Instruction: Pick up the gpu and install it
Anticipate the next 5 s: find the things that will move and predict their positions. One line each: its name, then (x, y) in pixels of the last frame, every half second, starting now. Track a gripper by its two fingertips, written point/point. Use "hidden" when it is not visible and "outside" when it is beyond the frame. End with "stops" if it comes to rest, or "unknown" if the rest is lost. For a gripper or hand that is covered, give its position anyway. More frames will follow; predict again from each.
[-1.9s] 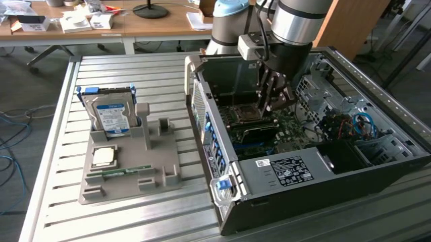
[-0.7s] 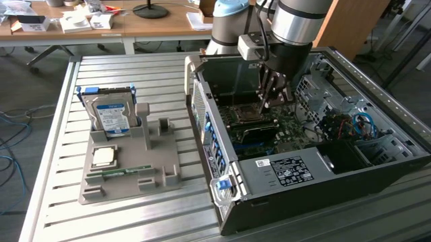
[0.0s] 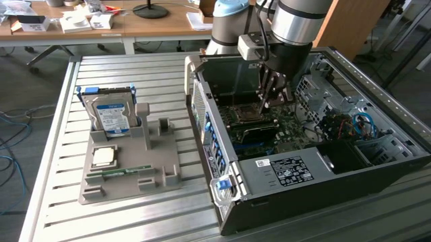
gripper: (264, 111)/(264, 111) (264, 110)/(264, 111) (264, 112)/(264, 112) (263, 115)/(263, 115) (262, 117)/(262, 118) (261, 120)/(261, 120) (261, 120)/(261, 121) (258, 120)/(258, 120) (254, 120)/(254, 120) stops

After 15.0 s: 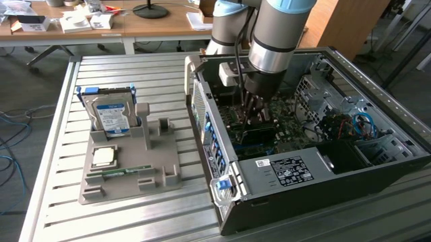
gripper: (248, 126)/(248, 126) (249, 123)/(249, 123) (250, 119)/(250, 119) (251, 115)/(251, 115) (252, 112)/(252, 112) (254, 108)/(254, 108) (255, 104)/(255, 104) (255, 103)/(255, 103) (257, 102)/(257, 103) (262, 102)/(262, 102) (264, 101)/(264, 102)

